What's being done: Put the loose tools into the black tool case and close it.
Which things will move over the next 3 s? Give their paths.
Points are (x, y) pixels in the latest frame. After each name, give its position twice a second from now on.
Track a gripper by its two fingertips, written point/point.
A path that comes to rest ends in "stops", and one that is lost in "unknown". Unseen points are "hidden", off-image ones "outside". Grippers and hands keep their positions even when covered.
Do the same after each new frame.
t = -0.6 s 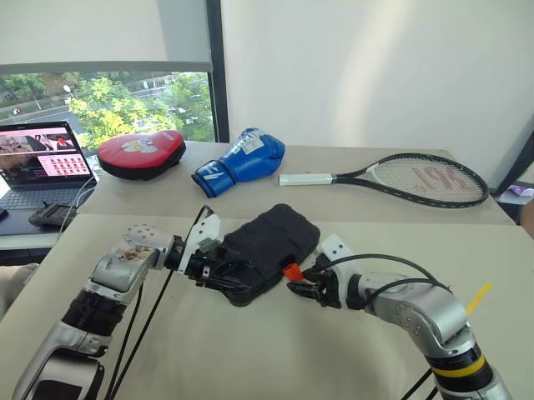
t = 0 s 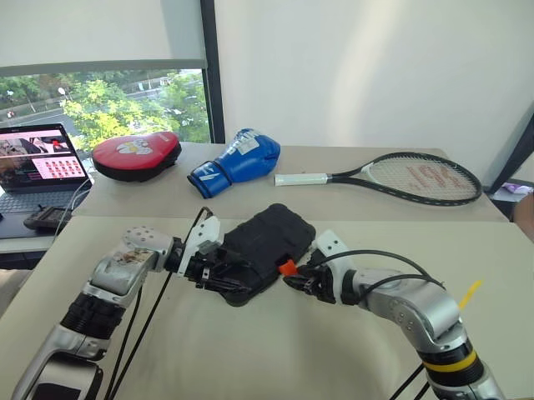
left gripper: (251, 290)/(249, 263) (252, 290)/(250, 264) (253, 290)/(251, 263) (253, 290)/(248, 263) (253, 289)/(248, 263) (241, 282)/(231, 256) (224, 273)/(207, 248)
right gripper: (283, 279)/(295, 270) (289, 280)/(297, 274) (288, 275)/(293, 272) (282, 273)/(287, 269) (278, 267)/(283, 264) (295, 270)/(304, 261) (321, 273)/(335, 256)

